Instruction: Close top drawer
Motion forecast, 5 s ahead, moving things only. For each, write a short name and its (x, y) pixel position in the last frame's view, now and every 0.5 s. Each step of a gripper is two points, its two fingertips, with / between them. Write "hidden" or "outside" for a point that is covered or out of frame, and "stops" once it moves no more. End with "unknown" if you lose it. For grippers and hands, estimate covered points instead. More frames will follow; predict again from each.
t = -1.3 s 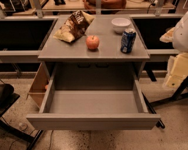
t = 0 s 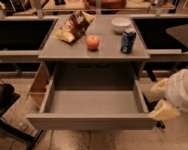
gray top drawer: (93, 97) (93, 97) (93, 97) (93, 97) (93, 94) (94, 93) (93, 90) (93, 87) (93, 82) (93, 81) (94, 79)
white gripper with yellow fingers: (151, 90)/(149, 115) (140, 122)/(139, 131) (133, 137)/(132, 140) (128, 132)/(127, 135) (122, 125)/(121, 127) (120, 123)/(120, 125) (116, 116)/(115, 118) (114, 110)/(114, 112) (114, 107)/(113, 109) (111, 100)/(111, 102) (109, 93)/(108, 95)

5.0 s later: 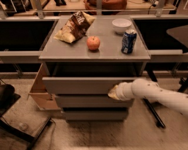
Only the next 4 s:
white gripper with yellow fingers: (109, 93)/(108, 95) (109, 92)/(108, 94) (109, 92)/(108, 94) (110, 87)/(107, 102) (112, 84)/(107, 108) (110, 86)/(107, 101) (112, 93)/(111, 96) (123, 96)/(122, 99) (136, 90)/(135, 93)

